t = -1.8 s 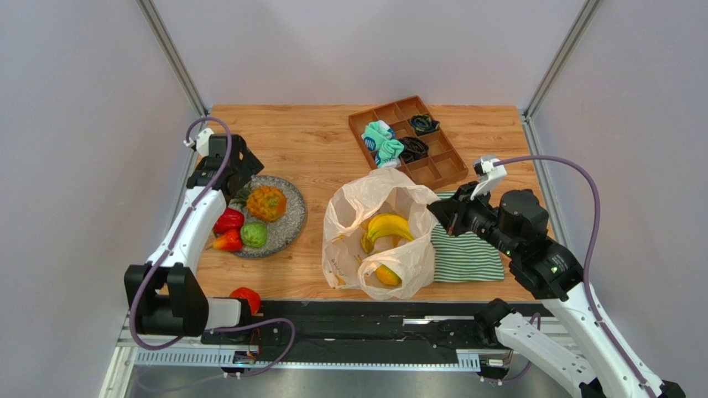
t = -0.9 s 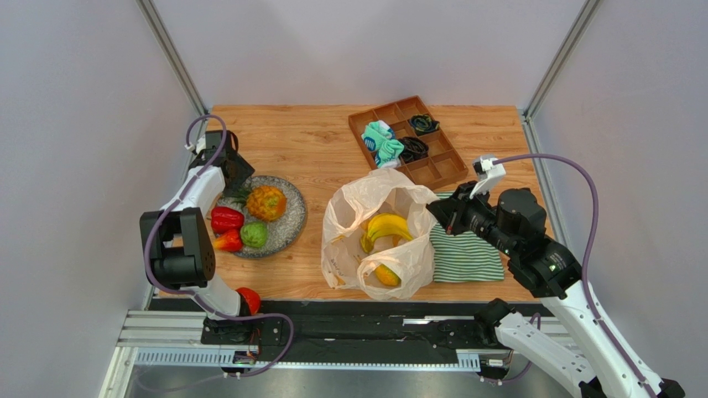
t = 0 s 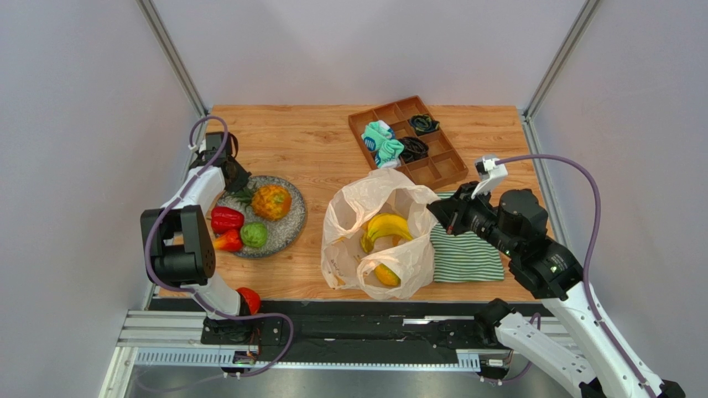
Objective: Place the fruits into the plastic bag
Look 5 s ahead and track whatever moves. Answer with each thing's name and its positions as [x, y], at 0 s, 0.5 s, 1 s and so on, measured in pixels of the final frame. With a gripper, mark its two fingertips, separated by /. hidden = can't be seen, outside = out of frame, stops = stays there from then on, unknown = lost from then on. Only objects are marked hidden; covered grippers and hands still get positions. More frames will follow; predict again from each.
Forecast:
pineapple: [265, 201] [269, 182] [270, 163] [308, 163] [359, 189] [384, 213] [391, 238] [396, 266] [400, 272] [396, 266] [395, 262]
yellow-green mango: [386, 273] [385, 272] [385, 271] [385, 271] [385, 271] [387, 271] [385, 269] [378, 266] [372, 264] [364, 262] [363, 262]
robot's left gripper: [243, 184]/[243, 184] [250, 165]/[250, 165] [252, 138]/[252, 138] [292, 126]/[292, 126] [357, 154]/[357, 154] [388, 184]/[388, 184] [414, 230]/[414, 230] [413, 240]/[413, 240] [402, 226]/[424, 246] [379, 205]/[404, 226] [343, 216]/[370, 231]

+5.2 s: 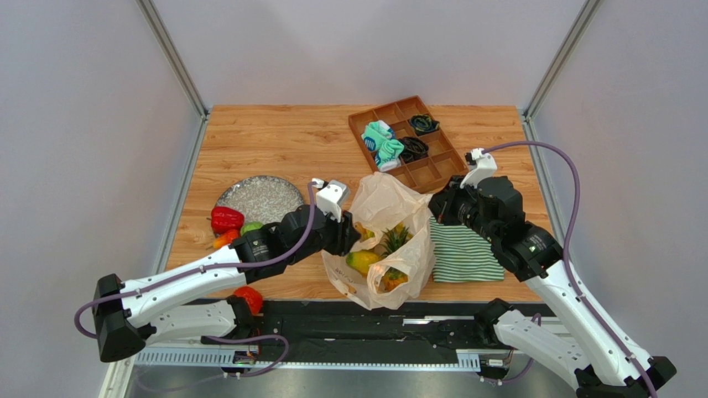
pineapple: [395, 262] [398, 252] [383, 249] stops
red bell pepper: [227, 219] [227, 219] [227, 219] hidden [228, 220] [228, 220] [231, 217] [231, 216] [236, 174] [337, 188] [378, 208]
translucent plastic bag: [381, 241] [386, 227] [380, 229] [376, 230] stops
yellow bananas: [379, 235] [385, 220] stops
yellow-green mango: [363, 262] [367, 250] [361, 247] stops
robot's left gripper: [349, 227]/[360, 233] [351, 197]/[351, 197] [345, 208]/[357, 211] [259, 184]/[287, 176] [214, 228]/[235, 204] [215, 232]/[234, 207] [216, 224]/[232, 202] [219, 221]/[234, 202] [211, 183]/[229, 166] [336, 166]/[355, 181] [378, 199]/[393, 220]

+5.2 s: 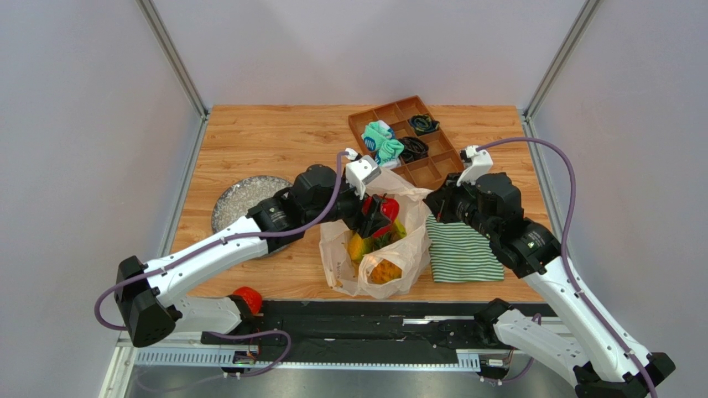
red bell pepper: [382, 214] [382, 220] [376, 241] [351, 268] stops
round green fruit: hidden hidden [253, 234] [253, 234] hidden [253, 234] [254, 233] [257, 229] [259, 224] [261, 210] [332, 202]
robot's left gripper: [374, 202]/[391, 221] [371, 218]/[389, 236] [378, 224]/[398, 245] [376, 213]/[395, 238] [283, 175]/[314, 184] [247, 239]/[275, 224] [245, 242]/[270, 224] [248, 237]/[270, 220] [252, 232]/[272, 218] [255, 221]/[275, 208] [322, 191]/[340, 199]

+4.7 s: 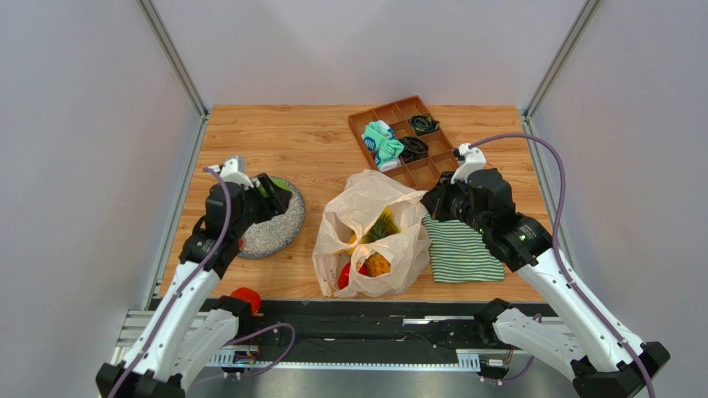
round green fruit: [275, 190] [374, 211] [380, 210] [385, 214] [392, 226] [397, 235] hidden hidden hidden hidden hidden
robot's left gripper: [269, 200]/[291, 193] [365, 208]/[382, 222] [388, 216]/[405, 229] [372, 210]/[393, 222] [391, 232]/[411, 246] [389, 232]/[413, 248] [390, 221]/[409, 246] [330, 184]/[354, 203] [241, 210]/[267, 194] [228, 234]/[249, 211] [222, 251]/[240, 225]

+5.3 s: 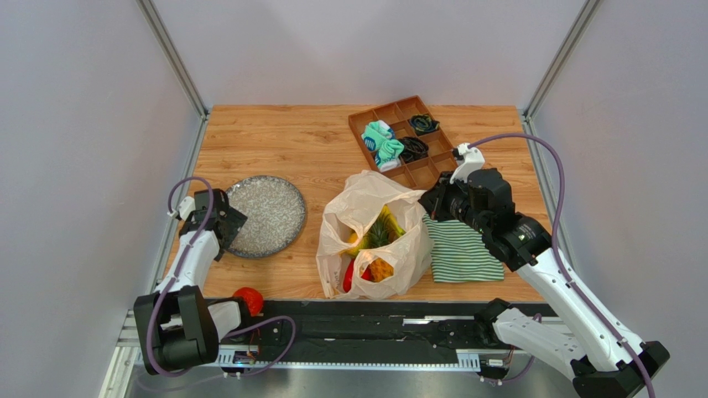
pineapple: [379, 253] [379, 253] [379, 253] [379, 253] [379, 253] [379, 253] [380, 254] [379, 250] [377, 249] [371, 246] [365, 232]
red bell pepper: [356, 275] [356, 275] [356, 275] [356, 275] [356, 275] [356, 275] [355, 276] [347, 285] [345, 287] [343, 284] [339, 279]
red-orange pear: hidden [224, 234] hidden hidden [370, 190] [386, 208] [376, 258] [361, 270] [360, 270] hidden [354, 257]
yellow bananas: [381, 224] [381, 224] [381, 224] [381, 224] [381, 226] [380, 230] [379, 232] [378, 226] [376, 223] [374, 216] [366, 210]
robot's left gripper: [221, 250]/[238, 224] [215, 248]/[231, 223] [216, 244]/[228, 224] [217, 222]/[233, 204] [342, 186]/[361, 197] [387, 212]/[403, 228] [381, 220]/[402, 240] [362, 198]/[381, 225] [322, 214]/[348, 227] [340, 228]/[340, 228] [335, 211]/[335, 211]
robot's right gripper: [419, 197]/[419, 197] [419, 199]/[419, 199] [419, 199]/[419, 199] [419, 199]/[419, 199] [419, 199]/[419, 199] [419, 199]/[419, 199] [419, 199]/[419, 199] [419, 197]/[419, 197] [415, 195]/[415, 195] [401, 176]/[401, 175] [390, 164]/[420, 157]

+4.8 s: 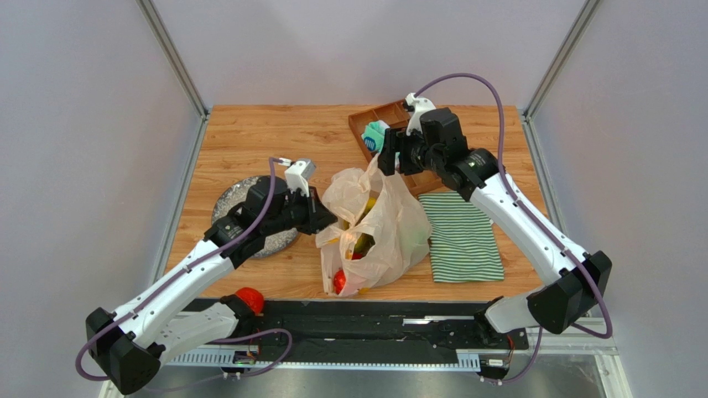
pineapple: [365, 238] [364, 226] [362, 226] [360, 221] [354, 211] [346, 205] [360, 198] [356, 200] [353, 200] stops
red bell pepper: [342, 280] [336, 278] [335, 277] [332, 271] [321, 238] hidden [337, 175] [328, 180] [323, 180] [329, 198] hidden
round green fruit: hidden hidden hidden hidden hidden hidden [391, 199] [382, 203] [375, 205] hidden hidden
red-orange pear: [356, 258] [351, 255] [350, 255] [346, 252] hidden [360, 195] hidden hidden hidden [329, 184] [329, 184]
translucent plastic bag: [372, 228] [368, 224] [365, 224] [364, 222] [363, 208] [369, 200] [370, 185] [361, 189] [353, 192] stops
yellow bananas: [366, 213] [366, 207] [365, 206] [363, 204] [354, 200] [345, 197] [359, 187] [354, 185] [346, 185] stops
yellow-green mango: [347, 230] [348, 228] [347, 227] [346, 224] hidden hidden [338, 191] hidden hidden hidden hidden
robot's left gripper: [337, 218]/[337, 218] [337, 211]/[337, 211] [335, 211]/[335, 211] [333, 211]/[333, 211] [330, 189]/[330, 189] [325, 153]/[325, 153] [307, 150]/[307, 150] [303, 146]/[303, 146] [297, 149]/[297, 149] [296, 153]/[296, 153] [293, 155]/[293, 155]
robot's right gripper: [378, 162]/[400, 158] [407, 224]/[431, 213] [374, 277]/[397, 265] [362, 255]/[381, 249] [375, 206]/[375, 206] [415, 176]/[415, 175] [434, 183]/[434, 183] [423, 183]/[424, 183] [409, 180]/[428, 182] [353, 210]/[374, 200] [268, 268]/[292, 264]

